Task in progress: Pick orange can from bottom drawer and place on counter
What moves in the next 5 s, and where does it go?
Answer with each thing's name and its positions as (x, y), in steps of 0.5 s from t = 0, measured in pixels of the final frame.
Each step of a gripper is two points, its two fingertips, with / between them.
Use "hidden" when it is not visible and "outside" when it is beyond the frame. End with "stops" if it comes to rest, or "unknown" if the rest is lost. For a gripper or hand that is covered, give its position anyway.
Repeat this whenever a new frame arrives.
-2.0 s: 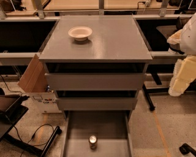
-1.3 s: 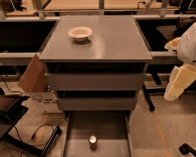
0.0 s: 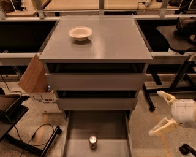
robot gripper: (150, 133)/(158, 93) (139, 139)/(149, 101) (128, 143)/(139, 111) (121, 145)/(133, 117) (119, 148)/(130, 121) (113, 149)/(124, 123) (106, 149)/(117, 125) (101, 150)/(112, 126) (95, 152)/(106, 129) (92, 154)/(101, 131) (88, 154)/(94, 135)

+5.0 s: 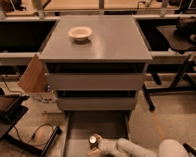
orange can: (93, 143) (91, 146) (90, 146) (89, 146) (91, 143) (90, 141) (88, 144) (94, 132) (103, 115) (105, 113) (107, 109)
robot gripper: (88, 154)/(94, 135) (87, 150)/(91, 139) (87, 149)/(91, 140) (86, 150)/(90, 140) (88, 147)/(91, 136) (86, 145)/(90, 135) (83, 147)/(88, 136) (86, 135)/(94, 124) (95, 117)/(104, 107) (97, 114)/(106, 105) (99, 110)/(108, 101)

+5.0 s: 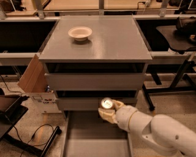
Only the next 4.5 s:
orange can: (107, 109) (108, 79) (110, 53) (111, 37) (112, 37) (113, 38) (112, 38) (111, 39) stops
robot gripper: (99, 110)/(108, 101) (99, 78)/(109, 70) (101, 52)/(111, 45) (103, 36)/(113, 29) (104, 33)/(113, 28) (106, 34)/(114, 29) (105, 35)/(114, 29) (102, 38)/(113, 29) (97, 41)/(114, 28) (102, 35)/(120, 24)

